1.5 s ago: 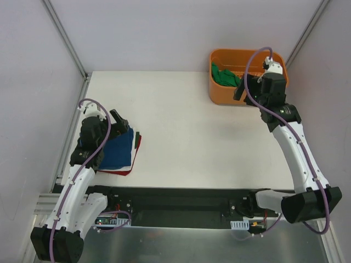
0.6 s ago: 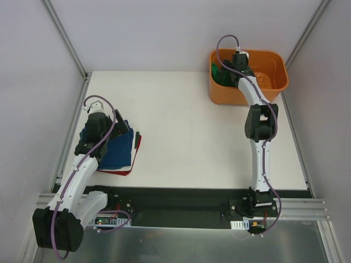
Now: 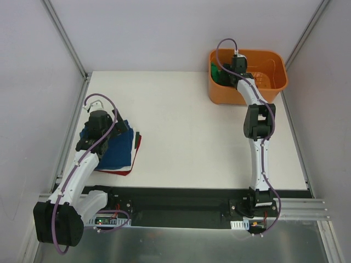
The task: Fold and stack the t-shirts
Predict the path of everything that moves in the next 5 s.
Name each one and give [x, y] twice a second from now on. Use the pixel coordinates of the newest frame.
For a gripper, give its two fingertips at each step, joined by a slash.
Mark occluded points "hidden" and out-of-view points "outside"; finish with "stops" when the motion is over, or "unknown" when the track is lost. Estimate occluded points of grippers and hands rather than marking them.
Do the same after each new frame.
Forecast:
green t-shirt: [227, 78] [233, 66] [239, 54] [209, 58] [193, 115] [216, 149] [216, 149] [216, 149] [215, 149] [214, 150] [204, 135]
robot's left gripper: [106, 131]/[124, 124] [104, 132]/[122, 124] [103, 131]/[121, 123] [108, 130]/[126, 122] [106, 127]/[124, 119] [117, 131]/[132, 122] [147, 155]/[159, 150] [167, 157]/[172, 155] [168, 155]/[168, 155] [166, 154]/[166, 153] [161, 132]/[161, 132]
robot's right gripper: [220, 81]/[231, 84] [228, 73]/[229, 74] [249, 21]/[250, 22] [216, 25]/[217, 25] [211, 71]/[211, 71] [248, 135]/[268, 144] [220, 147]/[238, 151] [207, 147]/[225, 148] [204, 144]/[216, 145] [211, 146]/[211, 146] [223, 123]/[223, 123]

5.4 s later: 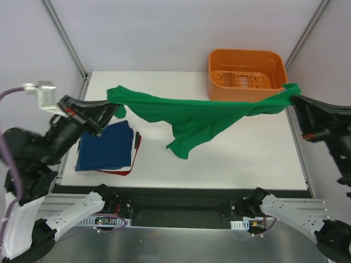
green t-shirt: [197, 114] [208, 153] [196, 171] [195, 172] [195, 172] [198, 167] [202, 155] [201, 154] [201, 154] [206, 148] [208, 142]
robot's left gripper: [120, 98]/[120, 98] [113, 99]/[113, 99] [144, 116]/[163, 116] [144, 127]/[163, 125] [147, 143]/[165, 141] [154, 139]/[171, 137] [156, 128]/[173, 126] [154, 130]/[171, 128] [155, 146]/[173, 144] [158, 144]/[174, 141] [162, 137]/[178, 134]
robot's right gripper: [291, 93]/[291, 93] [296, 82]/[296, 82] [231, 101]/[250, 102] [220, 132]/[238, 136] [224, 151]/[242, 156] [227, 141]/[244, 146] [233, 128]/[250, 131] [236, 128]/[254, 131] [236, 156]/[254, 163] [244, 144]/[260, 152] [246, 129]/[262, 135]

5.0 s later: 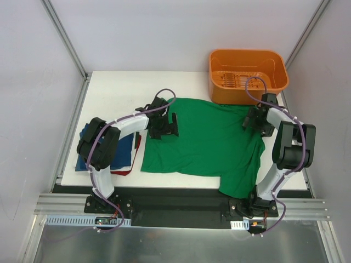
green t-shirt: [208, 141] [207, 141] [206, 141] [206, 141] [207, 140] [207, 138] [207, 135] [207, 135] [207, 135] [207, 134] [209, 129]
robot's left gripper: [161, 138]/[178, 135] [144, 157]/[161, 151] [140, 166]/[148, 162] [143, 167]/[144, 167] [142, 155]/[142, 155] [140, 147]/[141, 147] [141, 141]/[141, 141] [141, 143]/[141, 143] [142, 144]/[143, 144] [142, 144]/[143, 143] [142, 140]/[142, 140]
robot's right gripper: [246, 129]/[262, 135] [251, 138]/[268, 147] [244, 149]/[262, 158] [245, 152]/[263, 161] [232, 161]/[250, 166] [232, 157]/[250, 163] [230, 144]/[248, 150] [241, 169]/[258, 181] [235, 176]/[247, 185] [242, 180]/[247, 183] [246, 161]/[246, 161]

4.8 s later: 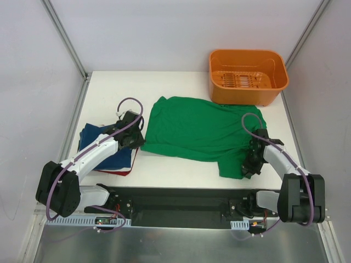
green t-shirt: [207, 133] [211, 121] [215, 152] [213, 164] [206, 160] [204, 163] [202, 168] [201, 171] [201, 171] [202, 169] [206, 159]
robot's left gripper: [142, 143]/[142, 143] [137, 116]/[137, 116] [83, 100]/[83, 100] [126, 83]/[126, 83] [152, 111]/[152, 111] [148, 113]/[148, 113] [145, 126]/[145, 126] [141, 131]/[146, 130] [149, 128]/[167, 124] [152, 134]/[169, 130] [153, 130]/[169, 125]
robot's right gripper: [244, 174]/[244, 174] [277, 127]/[277, 127] outside [289, 89]/[289, 89] [248, 112]/[248, 112] [250, 121]/[250, 121] [252, 151]/[253, 151] [246, 168]/[260, 175] [240, 155]/[258, 164] [236, 149]/[253, 156] [239, 133]/[255, 140]

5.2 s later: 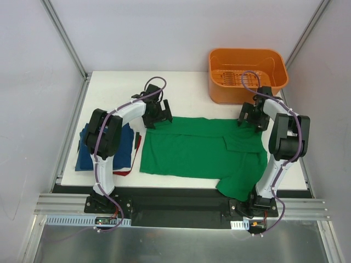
green t-shirt: [209, 152] [209, 152] [209, 152] [209, 152] [209, 152] [209, 152] [209, 152] [211, 149] [210, 137] stops
robot's left gripper: [155, 127]/[171, 121] [155, 125]/[172, 119] [144, 140]/[162, 134] [138, 169]/[150, 164] [140, 170]/[144, 168] [141, 168]/[142, 168] [141, 167]/[142, 166] [144, 161]/[144, 161] [146, 153]/[146, 153] [144, 156]/[144, 156] [144, 157]/[145, 157]
robot's right gripper: [240, 125]/[256, 131] [242, 126]/[259, 131] [246, 129]/[264, 136] [240, 144]/[257, 151] [241, 145]/[258, 153] [228, 160]/[247, 165] [230, 173]/[248, 180] [228, 150]/[245, 156] [227, 135]/[244, 140] [234, 155]/[252, 163] [231, 171]/[247, 183]

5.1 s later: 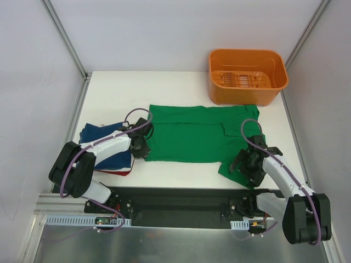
green t-shirt: [208, 139] [207, 139] [205, 139] [204, 141] [203, 144] [205, 139] [206, 135] stops
robot's left gripper: [144, 157]/[145, 157] [145, 157]/[145, 157] [146, 158]/[146, 158] [145, 164]/[145, 164] [145, 166]/[145, 166] [148, 149]/[148, 149] [146, 137]/[146, 137] [148, 133]/[148, 132] [143, 128]/[161, 121] [144, 142]/[162, 136] [144, 142]/[162, 136]
robot's right gripper: [231, 173]/[247, 184] [238, 177]/[246, 182] [243, 176]/[243, 176] [247, 174]/[248, 174] [251, 177]/[251, 177] [255, 151]/[255, 151] [251, 129]/[252, 129] [246, 123]/[250, 125] [234, 124]/[251, 132] [225, 129]/[240, 137] [214, 117]/[229, 123]

